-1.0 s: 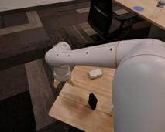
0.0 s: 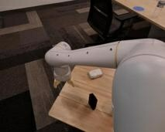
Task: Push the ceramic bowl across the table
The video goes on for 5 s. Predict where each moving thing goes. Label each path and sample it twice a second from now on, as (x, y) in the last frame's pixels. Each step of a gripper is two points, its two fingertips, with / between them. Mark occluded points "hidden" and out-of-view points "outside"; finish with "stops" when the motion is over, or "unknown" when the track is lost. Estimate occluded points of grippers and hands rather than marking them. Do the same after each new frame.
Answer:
robot's right gripper: (57, 87)/(73, 85) (57, 87)/(73, 85) (57, 87)/(73, 85) (57, 87)/(73, 85) (59, 85)/(76, 84) (73, 82)/(89, 82) (93, 78)/(108, 78) (92, 79)/(108, 78) (99, 82)/(114, 82) (108, 82)/(122, 82) (114, 82)/(127, 82)

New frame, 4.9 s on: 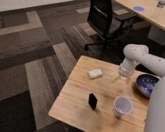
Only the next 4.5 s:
blue patterned ceramic bowl: (150, 86) (156, 87) (159, 88) (159, 88) (159, 88) (160, 87) (162, 88) (163, 88) hidden hidden
robot's right gripper: (112, 82)/(125, 82) (127, 86)/(141, 87) (143, 87)/(161, 90) (127, 81)/(142, 81) (127, 81)/(143, 81) (127, 80)/(141, 81) (138, 81)/(154, 83) (152, 80)/outside (139, 81)/(154, 82) (141, 83)/(157, 85)

